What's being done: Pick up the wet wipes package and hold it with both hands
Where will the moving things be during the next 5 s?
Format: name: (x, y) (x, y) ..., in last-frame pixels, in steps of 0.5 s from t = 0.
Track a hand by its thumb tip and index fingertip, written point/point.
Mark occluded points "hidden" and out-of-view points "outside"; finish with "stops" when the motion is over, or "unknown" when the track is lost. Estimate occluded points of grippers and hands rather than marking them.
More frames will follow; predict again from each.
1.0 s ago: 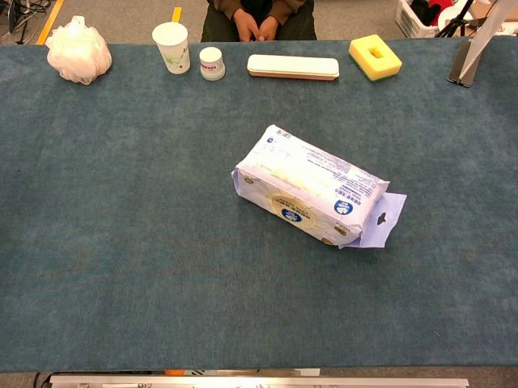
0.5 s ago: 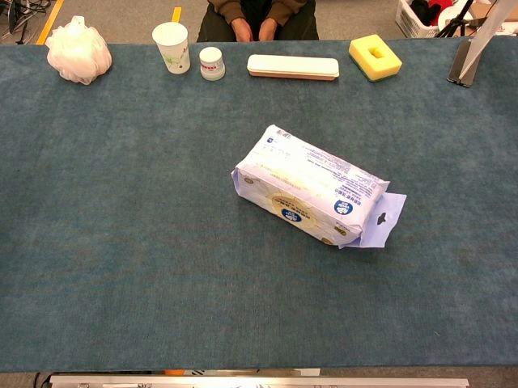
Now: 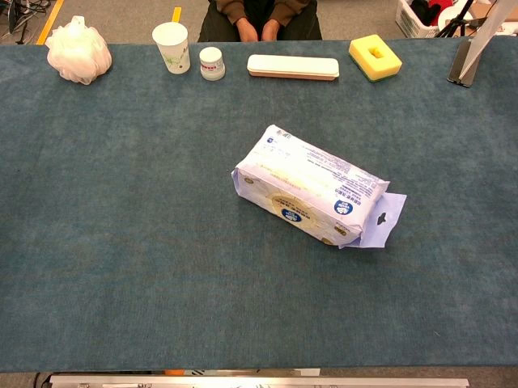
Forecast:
lavender wet wipes package: (313, 188) (313, 188) (313, 188) (313, 188) (320, 185) (321, 186) (320, 187) (318, 189) (299, 158) (247, 111) (169, 95)
right robot hand: outside (482, 224)/(420, 119) (412, 289)/(324, 207) (372, 318)/(282, 257) (414, 275)/(337, 208) (429, 234)/(363, 155) (412, 206)/(358, 128) (378, 199)/(337, 143) (348, 168)/(317, 112) (302, 129)/(276, 61) (231, 116)/(204, 44)

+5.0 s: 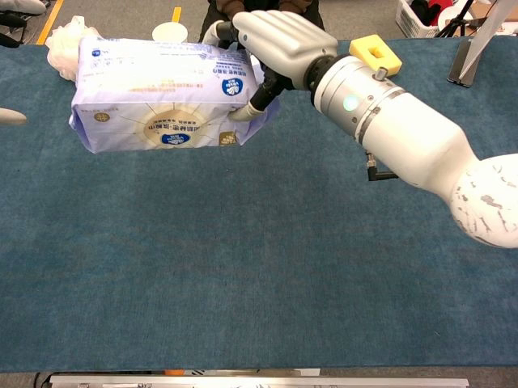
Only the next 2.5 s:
lavender wet wipes package: (169, 95) (122, 80) (101, 85) (94, 91) (83, 89) (70, 81)
right robot hand: (231, 116)/(204, 44) (190, 111)/(168, 34) (170, 120)/(150, 48) (165, 132)/(145, 60) (184, 130)/(157, 46) (210, 117)/(171, 17)
left robot hand: (25, 119)/(44, 8) (36, 129)/(44, 16) (50, 131)/(49, 21) (54, 120)/(44, 23) (43, 110)/(29, 17) (29, 101)/(16, 10)

